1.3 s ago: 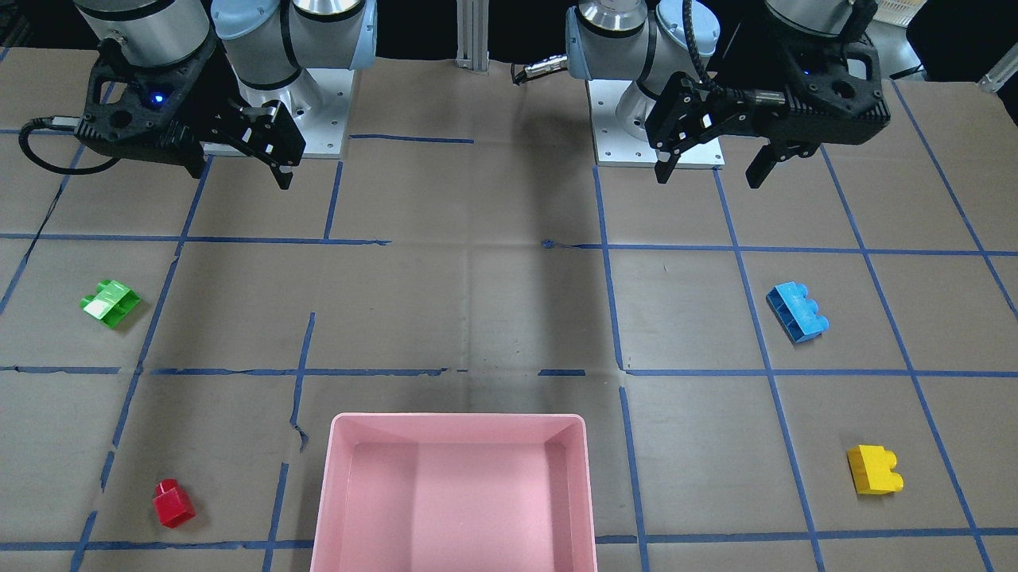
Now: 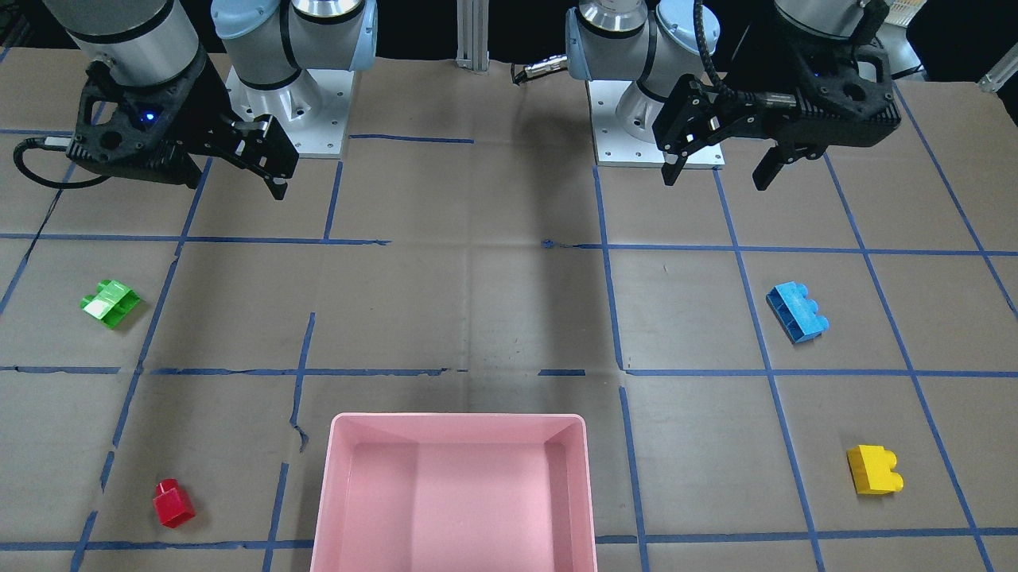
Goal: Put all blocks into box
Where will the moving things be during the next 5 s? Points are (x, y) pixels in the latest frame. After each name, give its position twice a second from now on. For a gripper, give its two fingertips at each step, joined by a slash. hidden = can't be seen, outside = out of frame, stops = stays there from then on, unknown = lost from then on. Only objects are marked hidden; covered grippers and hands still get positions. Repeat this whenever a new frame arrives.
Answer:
robot's left gripper: (751, 184)/(669, 179) (752, 179)/(669, 174) (781, 178)/(700, 176) (871, 181)/(802, 190) (894, 212)/(833, 217) (853, 244)/(802, 251) (826, 280)/(784, 291) (824, 301)/(781, 307) (821, 314)/(778, 317) (813, 317)/(778, 319) (798, 319)/(790, 319)
robot's right gripper: (272, 200)/(194, 189) (235, 201)/(155, 195) (152, 193)/(68, 211) (64, 187)/outside (44, 228)/outside (71, 259)/(10, 300) (109, 270)/(59, 312) (129, 274)/(86, 317) stops

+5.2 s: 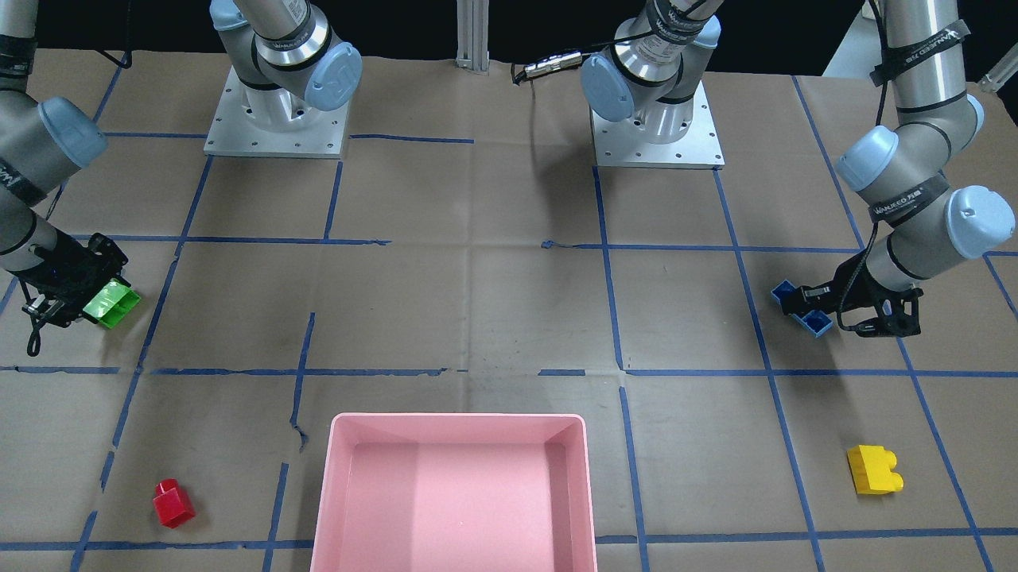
green block: (110, 302) (79, 303) (48, 305) (90, 307) (132, 309) (147, 331) (176, 367) (259, 408) (394, 454) (437, 467) (446, 462)
blue block: (802, 308) (773, 312) (744, 316) (639, 384) (533, 451) (468, 490) (437, 507) stops
robot's left gripper: (798, 318)/(790, 318) (789, 314)/(780, 313) (747, 331)/(736, 327) (657, 397)/(645, 393) (545, 477)/(532, 475) (520, 496)/(481, 491) (578, 490)/(503, 483) (727, 448)/(656, 457) (832, 376)/(775, 395) (872, 349)/(817, 367) (874, 386)/(816, 395)
robot's right gripper: (129, 283)/(93, 321) (109, 291)/(76, 321) (79, 294)/(32, 320) (125, 300)/(72, 318) (176, 294)/(120, 306) (180, 318)/(123, 326) (205, 356)/(146, 362) (326, 408)/(269, 409) (437, 461)/(385, 459) (466, 463)/(395, 458) (420, 407)/(342, 404)

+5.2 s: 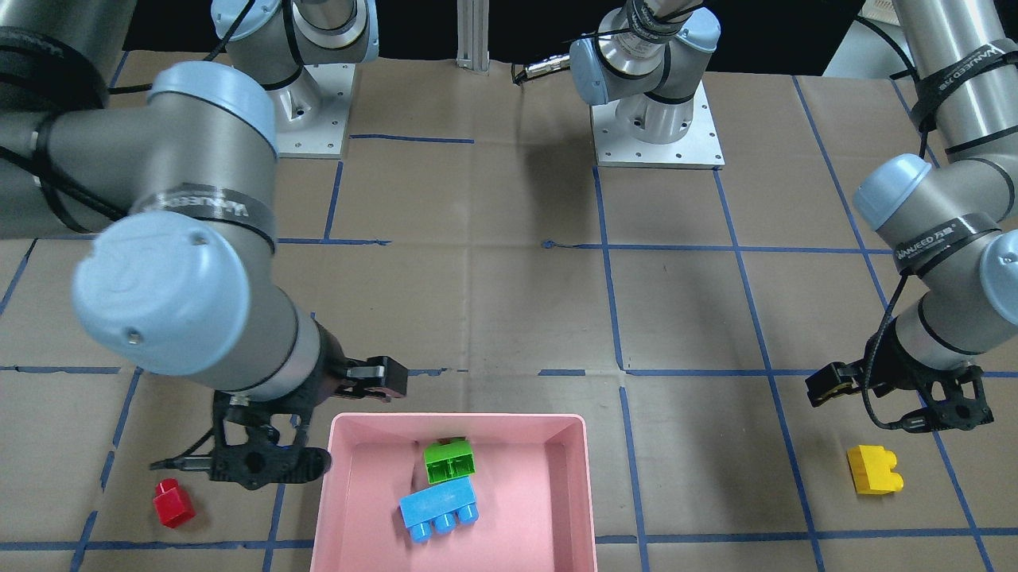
yellow block: (875, 470) (875, 470) (875, 470) (875, 470) (875, 470) (875, 470) (862, 466) (849, 461) (780, 462) (696, 466) (635, 471)
red block: (173, 504) (173, 504) (173, 504) (173, 504) (173, 504) (173, 504) (160, 505) (147, 506) (127, 455) (112, 400) (115, 387)
robot's left gripper: (868, 391)/(810, 400) (879, 409)/(820, 419) (901, 462)/(839, 468) (908, 468)/(847, 471) (897, 467)/(843, 469) (890, 468)/(841, 468) (882, 467)/(845, 467) (876, 456)/(838, 453) (802, 444)/(760, 443) (679, 450)/(636, 461) (548, 462)/(506, 478)
robot's right gripper: (378, 393)/(298, 392) (251, 411)/(169, 417) (197, 447)/(118, 471) (180, 494)/(107, 525) (194, 493)/(128, 522) (202, 481)/(145, 506) (187, 491)/(161, 502) (174, 494)/(148, 505) (148, 444)/(118, 452) (141, 370)/(110, 374) (147, 350)/(115, 353)

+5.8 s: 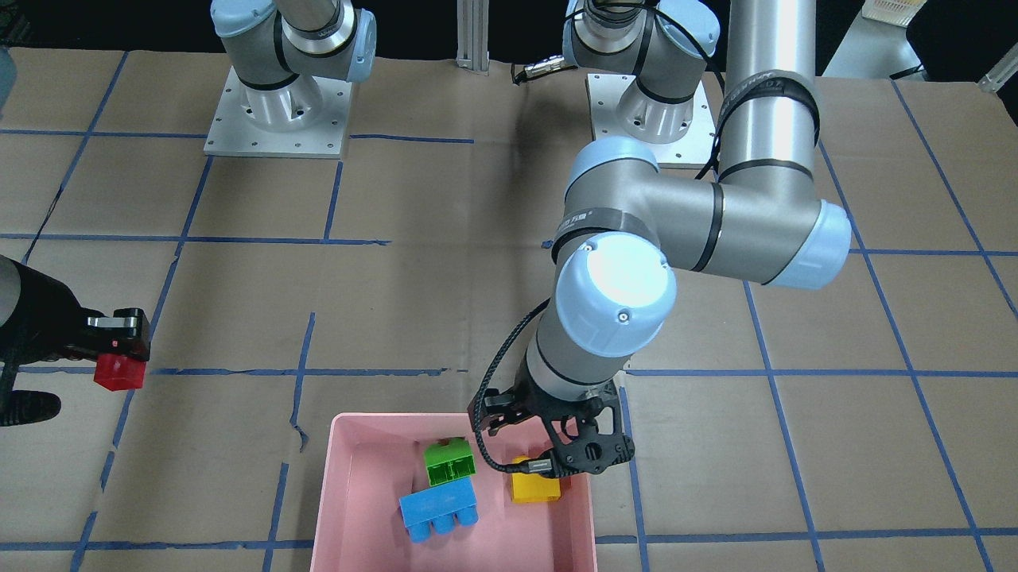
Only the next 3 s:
red block: (119, 367) (245, 411) (353, 451) (426, 489) (452, 504) stops
robot's left gripper: (565, 412)/(496, 427) (647, 322)/(577, 328) (672, 242)/(597, 244) (683, 196)/(605, 196) (721, 155)/(639, 160) (730, 157)/(646, 158) (730, 161)/(645, 157)
robot's right gripper: (153, 353)/(122, 356) (270, 394)/(239, 395) (403, 445)/(375, 443) (450, 470)/(400, 466) (440, 457)/(365, 453) (330, 384)/(248, 384) (285, 279)/(204, 278)

